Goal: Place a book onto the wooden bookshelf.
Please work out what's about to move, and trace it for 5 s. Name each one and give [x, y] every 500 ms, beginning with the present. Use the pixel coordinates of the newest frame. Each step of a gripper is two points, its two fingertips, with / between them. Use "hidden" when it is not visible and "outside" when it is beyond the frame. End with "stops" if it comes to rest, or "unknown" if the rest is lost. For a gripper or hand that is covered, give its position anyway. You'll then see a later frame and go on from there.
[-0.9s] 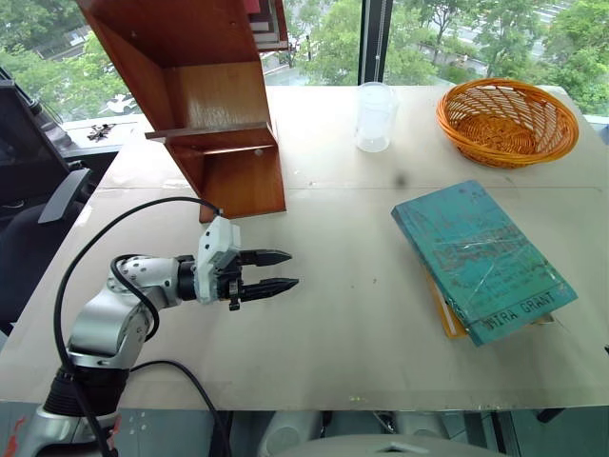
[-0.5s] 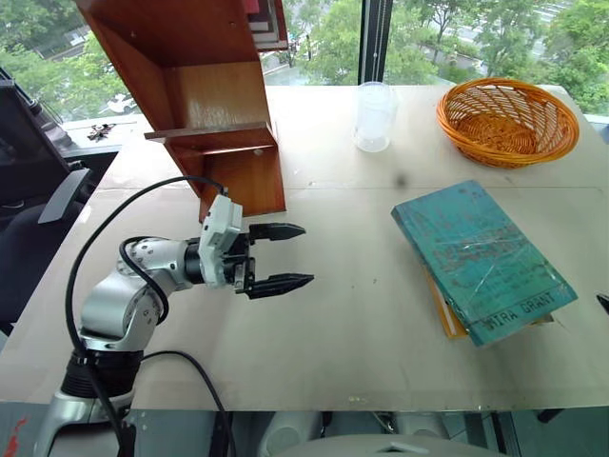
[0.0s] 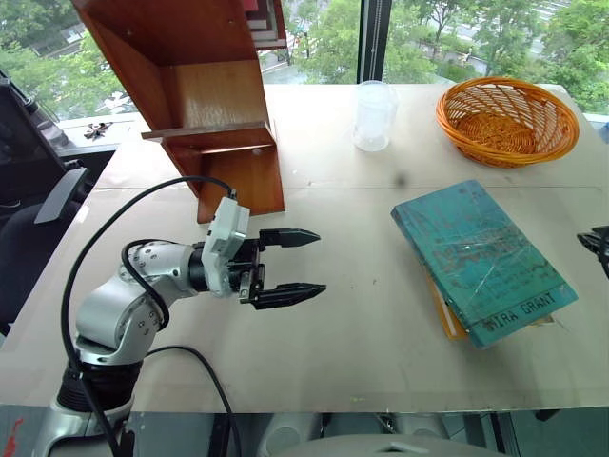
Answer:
teal hardcover book: [480, 256] [439, 255] [401, 254] [382, 254] [379, 254] [379, 254] [382, 254] [372, 253] [342, 146] [261, 35] [197, 87]
yellow paperback book: [480, 268] [444, 265] [410, 261] [397, 260] [399, 260] [398, 259] [402, 258] [405, 258] [405, 258] [405, 258] [395, 256]
left gripper: [321, 237]/[326, 287] [315, 241]/[322, 289] [297, 250]/[305, 294] [282, 255]/[292, 297] [280, 253]/[294, 287] [302, 250]/[305, 263] [347, 248]/[337, 253] [346, 254]/[339, 258] [309, 186]/[302, 193] [250, 38]/[247, 60] [167, 66]/[169, 98]
right gripper: [591, 229]/[577, 235] [504, 242]/[495, 249] [476, 240]/[471, 245] [443, 235]/[439, 241] [459, 239]/[449, 253] [516, 235]/[505, 282] [518, 230]/[511, 297] [506, 230]/[495, 293] [507, 204]/[490, 260] [496, 174]/[480, 228] [497, 129]/[475, 187]

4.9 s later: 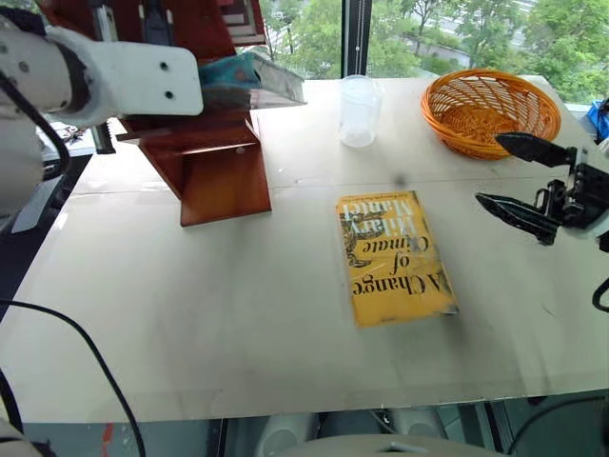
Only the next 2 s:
teal hardcover book: [195, 84] [203, 101] [215, 109] [209, 110] [226, 110]
left gripper: [164, 62]/[166, 95] [181, 81]/[181, 110] [183, 81]/[192, 139] [266, 205]/[289, 254] [236, 262]/[265, 285]
right gripper: [495, 137]/[475, 196] [507, 98]/[475, 151] [504, 89]/[471, 144] [491, 97]/[464, 154] [530, 191]/[502, 235]

